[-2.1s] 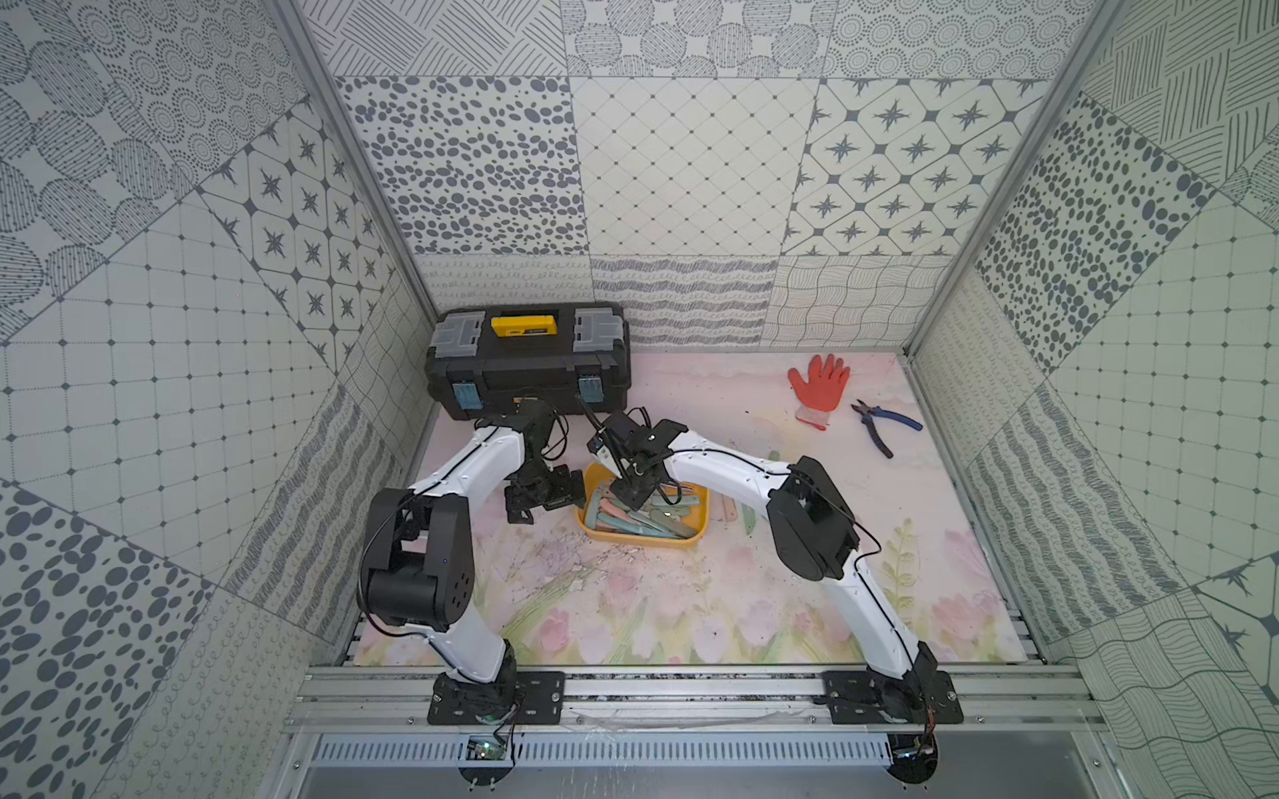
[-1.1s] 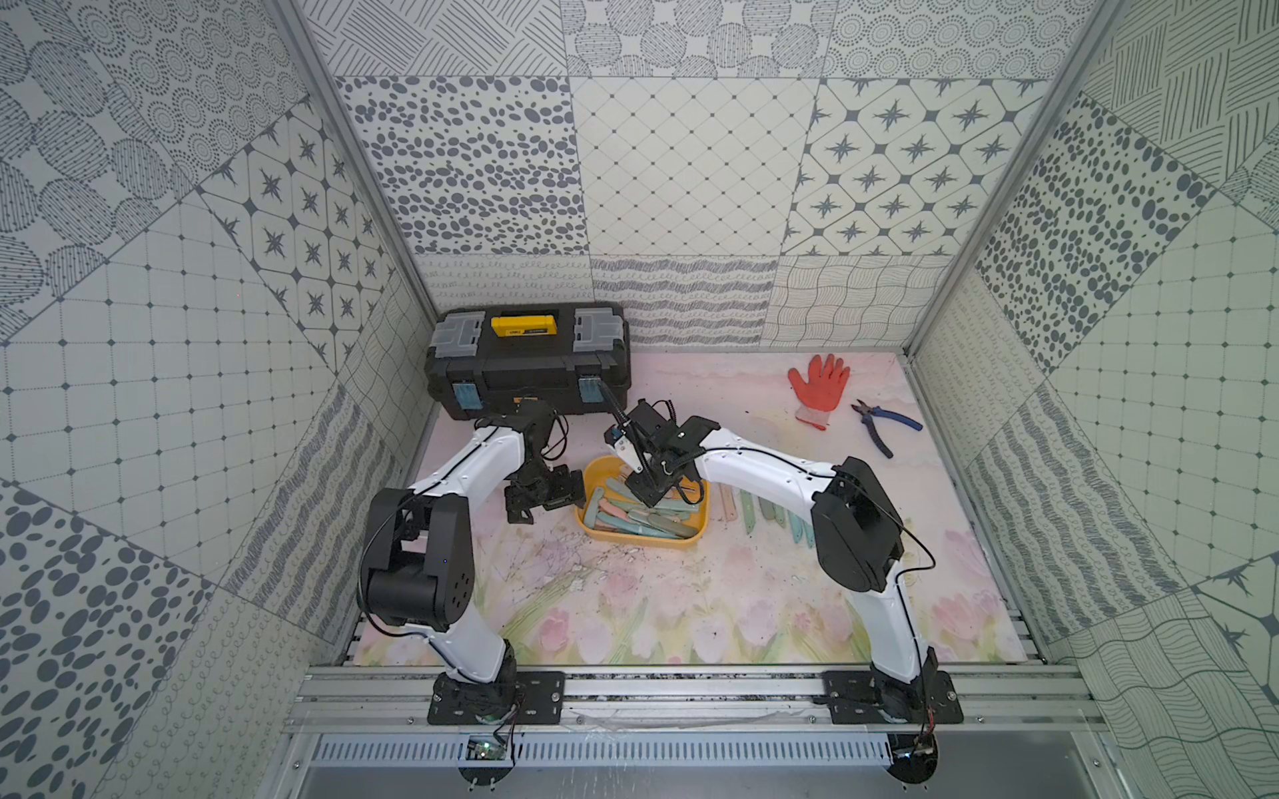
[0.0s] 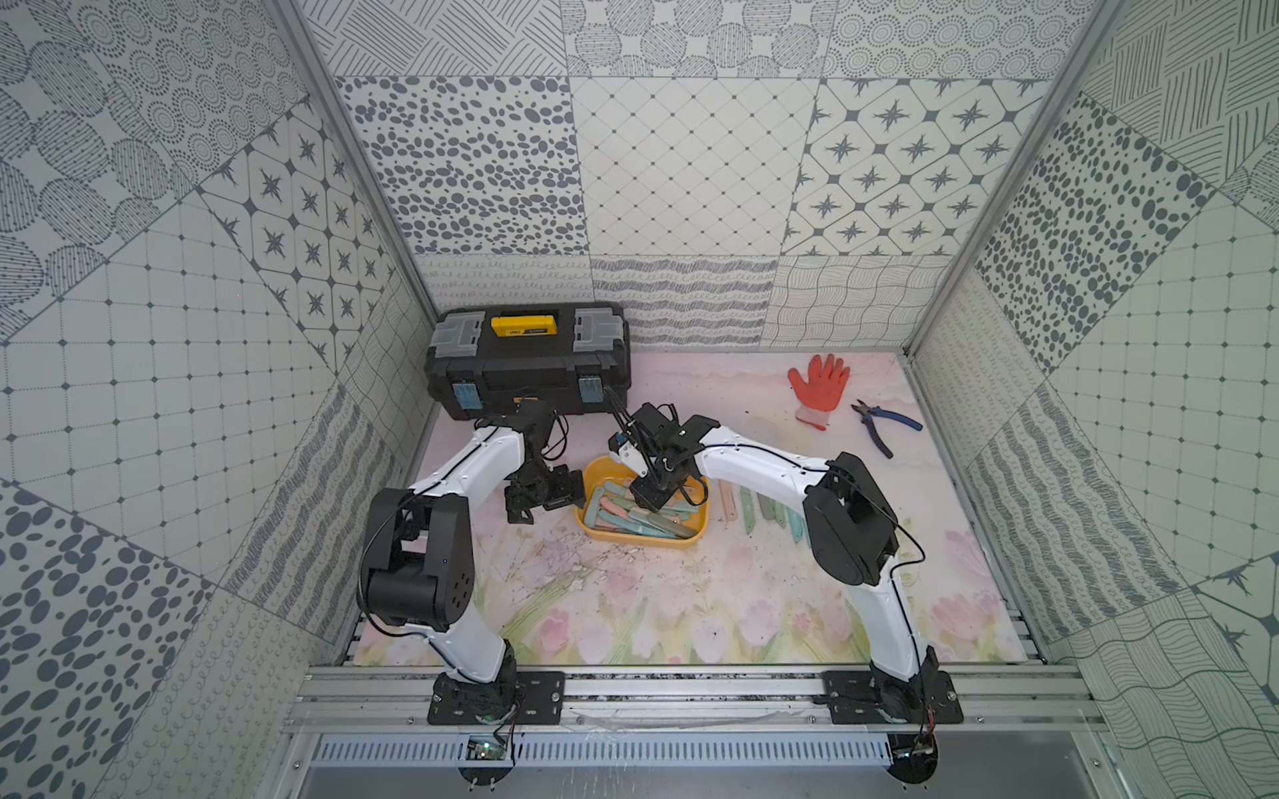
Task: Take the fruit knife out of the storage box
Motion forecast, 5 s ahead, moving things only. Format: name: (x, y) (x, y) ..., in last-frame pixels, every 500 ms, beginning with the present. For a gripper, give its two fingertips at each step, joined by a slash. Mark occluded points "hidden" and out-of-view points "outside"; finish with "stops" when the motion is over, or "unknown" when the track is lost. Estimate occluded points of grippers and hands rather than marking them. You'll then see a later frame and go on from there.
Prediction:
pink folding fruit knife: hidden hidden hidden hidden hidden hidden (737, 526) (736, 569) (723, 575) stops
right gripper: (642, 505)/(633, 491) (642, 511)/(633, 497) (639, 507)/(633, 497) (639, 495)/(633, 487) (645, 488)/(640, 480) (689, 485)/(684, 477) (735, 530)/(733, 522) (735, 573)/(733, 567) (721, 577)/(721, 569) (717, 579)/(717, 571) (718, 566)/(713, 553)

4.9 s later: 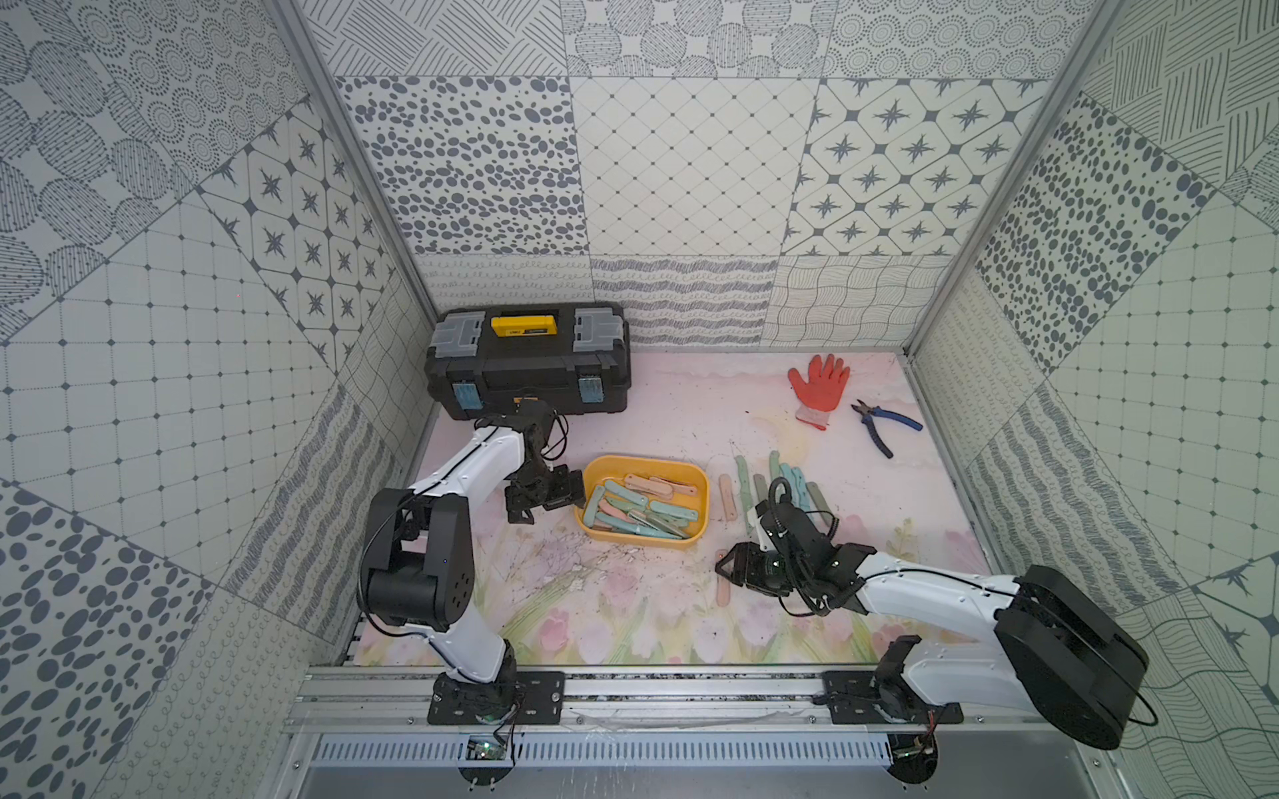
right gripper: (721, 579)/(717, 567) (705, 513)/(697, 497) (643, 497)/(637, 479) (637, 491)/(631, 478) (634, 496)/(628, 484) (632, 497)/(626, 486) (634, 493)/(628, 483) (635, 484)/(629, 474) (632, 465)/(626, 457) (656, 457)/(650, 449) (684, 481)/(679, 473)

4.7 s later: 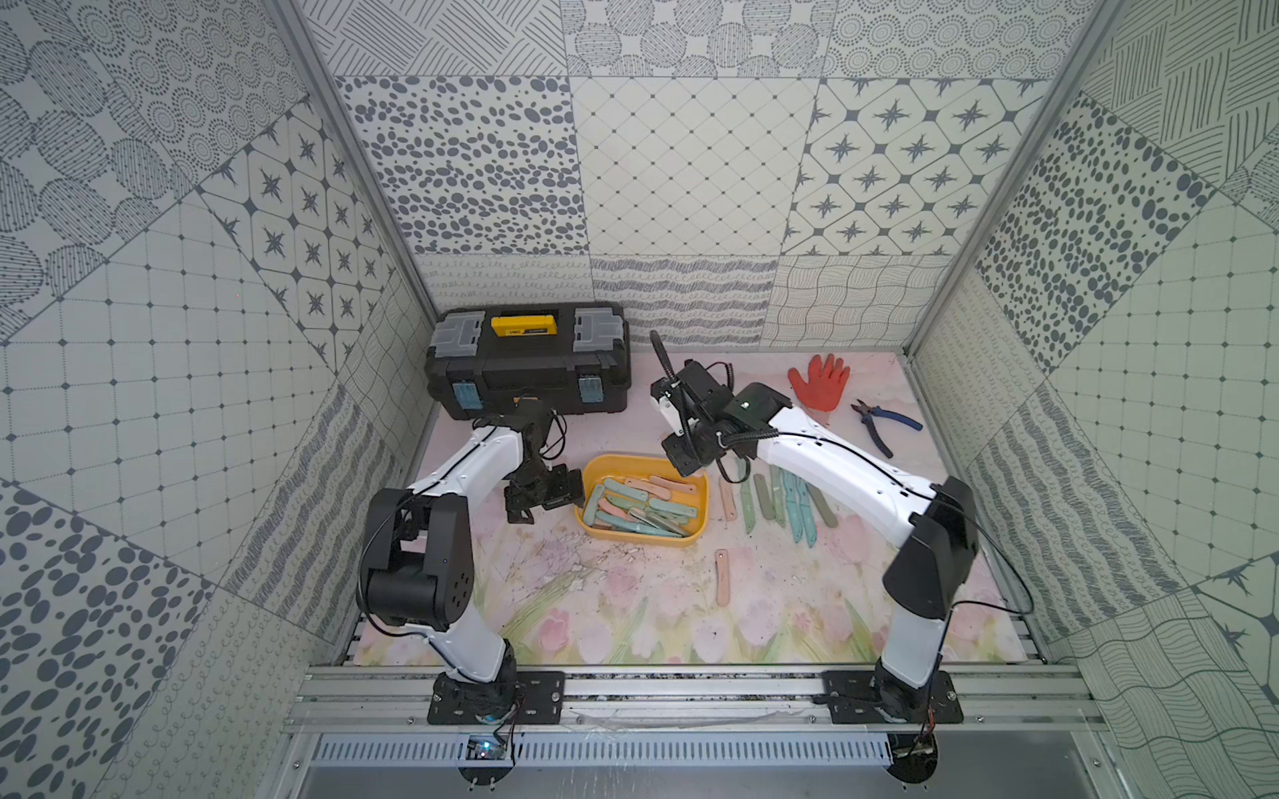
right gripper: (671, 457)/(665, 449) (693, 497)/(689, 489) (714, 537)/(712, 528) (735, 577)/(735, 567) (735, 582)/(735, 569) (739, 577)/(737, 562) (710, 543)/(703, 526) (667, 510)/(658, 493) (639, 496)/(631, 481) (630, 499)/(622, 485) (627, 506)/(619, 492)

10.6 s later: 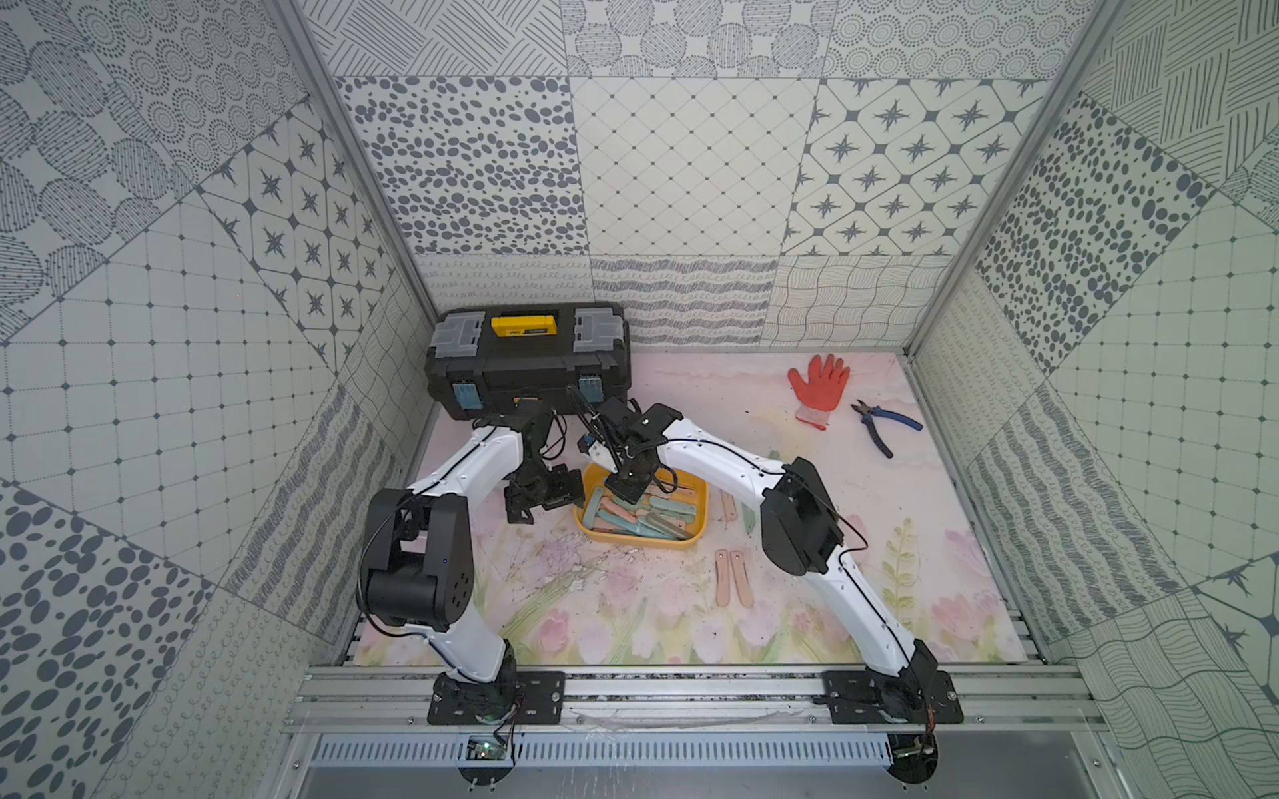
teal folding fruit knife: hidden (649, 475) (714, 533) (761, 581) stops
right gripper: (618, 495)/(610, 485) (653, 481)/(647, 473) (713, 540)/(711, 532) (755, 587)/(755, 579) (753, 587)/(753, 579) (753, 587)/(753, 575) (753, 585)/(751, 571) (759, 579)/(757, 563) (701, 519)/(695, 505) (655, 493)/(647, 477) (638, 495)/(630, 480)

